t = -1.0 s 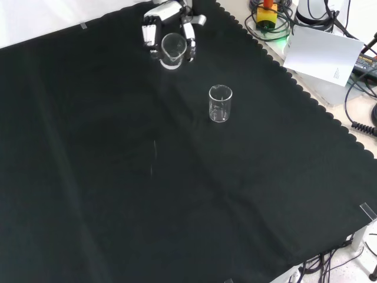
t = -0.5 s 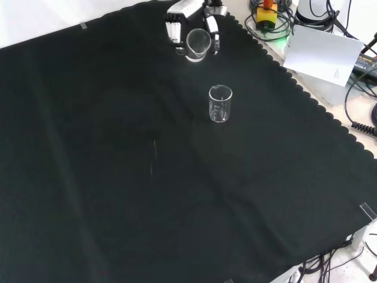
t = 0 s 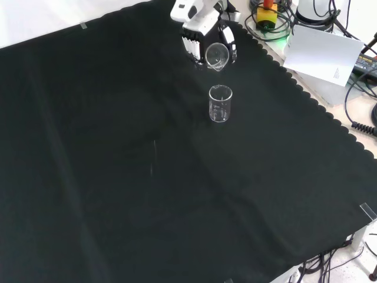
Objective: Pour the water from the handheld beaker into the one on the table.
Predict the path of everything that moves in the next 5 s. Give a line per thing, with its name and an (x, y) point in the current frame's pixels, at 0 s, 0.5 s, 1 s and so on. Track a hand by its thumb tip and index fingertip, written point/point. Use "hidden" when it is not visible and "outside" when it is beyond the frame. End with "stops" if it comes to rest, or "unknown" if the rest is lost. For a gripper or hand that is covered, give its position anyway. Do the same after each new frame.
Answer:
clear glass beaker: (216, 55) (217, 63) (217, 67) (219, 67) (218, 67) (216, 67) (218, 69) (221, 71) stops
white five-fingered robot hand: (233, 60)/(200, 62) (233, 66)/(202, 73) (233, 69)/(202, 78) (235, 69)/(204, 79) (234, 68)/(203, 79) (232, 67)/(201, 79) (233, 68)/(203, 81) (236, 70)/(206, 84) stops

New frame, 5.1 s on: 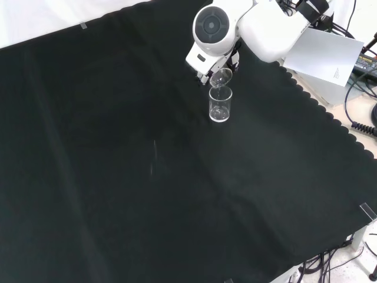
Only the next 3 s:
clear glass beaker: (220, 71) (221, 72) (221, 72) (221, 73) (220, 72) (213, 65) (209, 61)
white five-fingered robot hand: (235, 71)/(204, 84) (235, 71)/(204, 85) (236, 72)/(205, 85) (236, 72)/(205, 86) (235, 71)/(204, 84) (229, 67)/(196, 76) (225, 65)/(192, 71)

